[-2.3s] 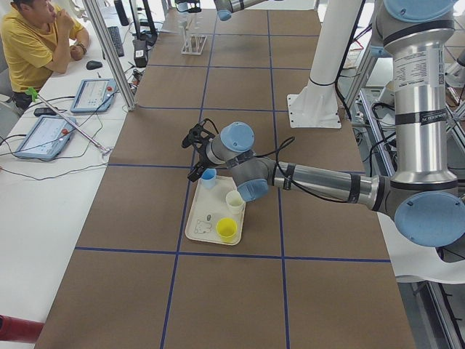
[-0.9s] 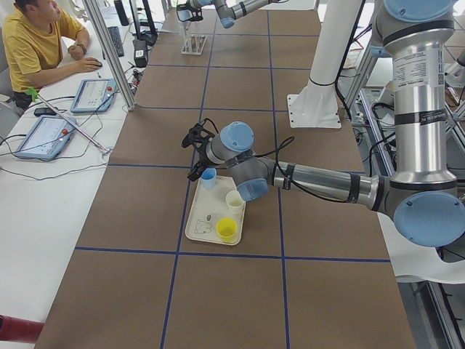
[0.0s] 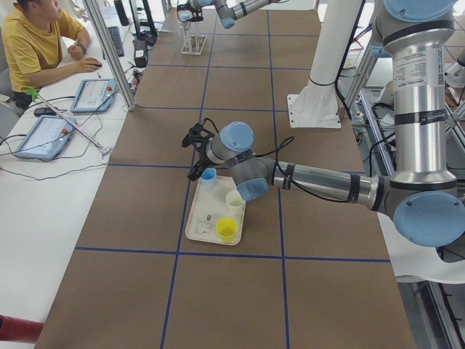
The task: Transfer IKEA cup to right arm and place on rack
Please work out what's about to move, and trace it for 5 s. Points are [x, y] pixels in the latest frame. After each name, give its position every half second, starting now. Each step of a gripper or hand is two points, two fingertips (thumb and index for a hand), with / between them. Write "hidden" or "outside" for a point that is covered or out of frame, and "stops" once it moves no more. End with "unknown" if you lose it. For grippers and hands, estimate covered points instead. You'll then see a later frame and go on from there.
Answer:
robot's left gripper: [191, 175]/[204, 157] [191, 175]/[204, 157] [191, 175]/[204, 157] [189, 174]/[203, 156] [184, 177]/[198, 160] [188, 176]/[198, 159] [196, 186]/[204, 169] [198, 187]/[205, 172] [200, 182]/[203, 176] [202, 181]/[204, 176] [203, 180]/[203, 180]
robot's right gripper: [188, 8]/[179, 9] [188, 8]/[177, 9] [186, 9]/[174, 7] [194, 22]/[182, 13] [206, 39]/[195, 30] [212, 48]/[201, 40] [215, 51]/[204, 44] stops

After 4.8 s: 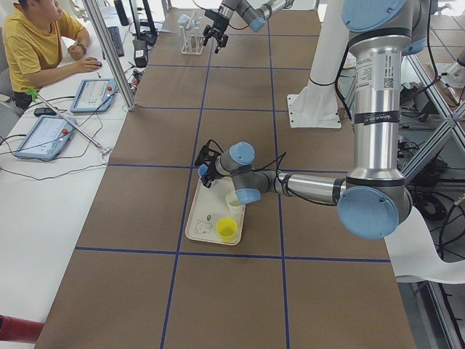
light blue cup: [206, 174] [204, 165] [205, 148] [212, 112] [219, 75] [225, 73] [231, 74] [236, 74] stops
hand on the left: [93, 68]/[102, 65] [93, 68]/[102, 65] [88, 63]/[97, 59] [71, 42]/[77, 37] [53, 22]/[57, 15] stops
robot's left gripper: [202, 180]/[204, 177] [203, 177]/[203, 177] [201, 157]/[202, 157] [209, 110]/[209, 109] [220, 85]/[220, 84] [230, 81]/[230, 80] [234, 82]/[234, 82] [236, 85]/[236, 84] [235, 87]/[235, 86] [235, 87]/[235, 86] [234, 90]/[234, 82]
robot's right gripper: [215, 52]/[204, 46] [216, 53]/[205, 47] [221, 60]/[209, 54] [231, 74]/[218, 68] [240, 82]/[226, 75] [244, 83]/[229, 76] [247, 84]/[232, 78] stops

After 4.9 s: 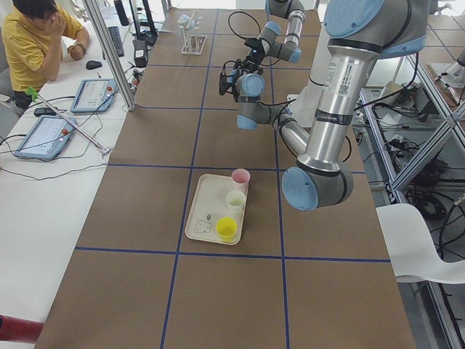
light blue cup: [237, 75] [235, 74] [223, 63] [209, 49] [194, 22] [180, 7] [177, 11] [178, 16] [179, 20] [180, 24] [181, 27]
robot's left gripper: [234, 89]/[235, 83] [225, 101]/[227, 82] [207, 126]/[213, 108] [194, 150]/[206, 135] [193, 155]/[207, 140] [194, 154]/[206, 138] stops
robot's right gripper: [245, 84]/[234, 79] [244, 82]/[233, 77] [234, 74]/[224, 67] [215, 53]/[206, 44] [200, 17]/[190, 10] outside [179, 7]/[169, 6] [182, 12]/[173, 11] [183, 14]/[174, 14] stops

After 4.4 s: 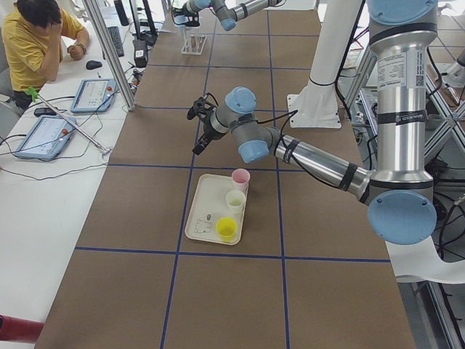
light blue cup: [180, 23] [181, 27] [181, 30] stops
hand on the left: [50, 25]/[55, 19] [50, 25]/[55, 18] [50, 24]/[55, 17] [50, 23]/[55, 16] [48, 21]/[54, 13] [46, 19]/[53, 11] stops
robot's left gripper: [194, 151]/[206, 135] [195, 151]/[206, 135] [194, 151]/[206, 135] [194, 151]/[206, 135] [194, 155]/[206, 139] [203, 176]/[216, 160] [206, 215]/[219, 199] [213, 243]/[226, 224] [215, 245]/[225, 229] [216, 240]/[223, 230] [216, 238]/[222, 229]
robot's right gripper: [184, 15]/[175, 15] [184, 17]/[175, 17] [186, 17]/[174, 17] [184, 19]/[171, 16] [189, 36]/[178, 26] [208, 59]/[199, 47] [227, 69]/[216, 61] [232, 69]/[221, 63] stops

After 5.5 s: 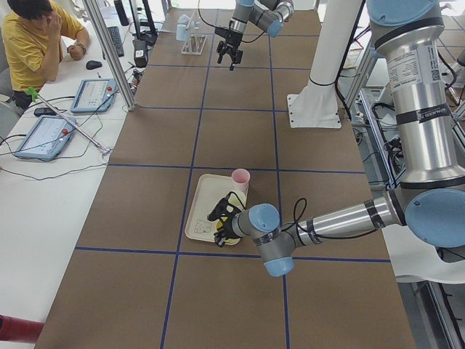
yellow cup: [227, 230] [226, 223] [218, 209] [205, 189] [206, 149] [212, 103] [218, 77] [223, 76] [226, 78] [230, 80] [230, 79]
hand on the left: [44, 18]/[52, 12] [44, 18]/[52, 11] [44, 18]/[52, 11] [44, 18]/[52, 12] [45, 19]/[51, 12] [46, 19]/[51, 13] [53, 22]/[59, 16] [59, 25]/[65, 19] [58, 25]/[65, 19] stops
robot's left gripper: [215, 236]/[219, 229] [222, 227]/[222, 227] [214, 224]/[214, 223] [199, 205]/[199, 204] [193, 148]/[194, 148] [206, 102]/[206, 102] [218, 85]/[218, 84] [224, 83]/[224, 83] [229, 87]/[229, 86] stops
robot's right gripper: [231, 69]/[219, 63] [231, 70]/[220, 63] [230, 70]/[219, 63] [229, 71]/[217, 64] [229, 78]/[216, 72] [235, 85]/[221, 80] [241, 86]/[225, 82] stops

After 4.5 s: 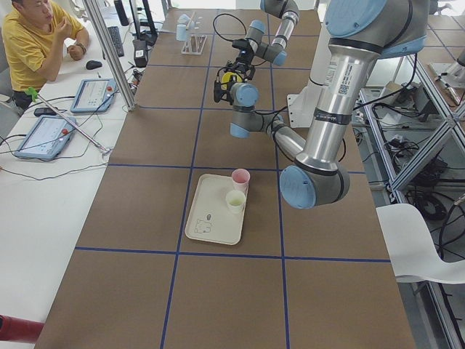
yellow cup: [230, 80] [230, 79] [230, 78] [226, 70] [217, 50] [207, 29] [203, 16] [205, 11] [205, 7] [202, 11] [199, 15]
hand on the left: [57, 25]/[65, 20] [55, 27]/[63, 21] [53, 29]/[61, 22] [49, 40]/[57, 34] [41, 65]/[47, 63] [33, 90]/[38, 92] [29, 103]/[33, 107] [28, 103]/[32, 108] [27, 104]/[31, 108] [35, 84]/[39, 88] [44, 61]/[47, 64]
robot's left gripper: [229, 89]/[229, 89] [229, 88]/[229, 88] [224, 92]/[225, 80] [213, 113]/[218, 94] [202, 143]/[212, 125] [188, 170]/[204, 154] [186, 178]/[202, 161] stops
robot's right gripper: [242, 85]/[226, 81] [239, 86]/[228, 83] [239, 85]/[227, 83] [232, 84]/[221, 80] [219, 68]/[209, 62] [209, 37]/[199, 29] [209, 10]/[200, 4] [213, 0]/outside [209, 3]/[200, 1] [206, 8]/[197, 7] [202, 11]/[193, 9]

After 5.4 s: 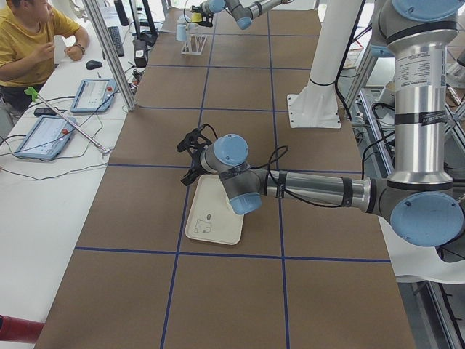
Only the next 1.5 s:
yellow cup: [197, 17] [198, 22] [199, 27] [200, 30]
hand on the left: [50, 44]/[54, 47] [48, 32]/[51, 30] [46, 21]/[49, 14] [45, 14]/[47, 4]

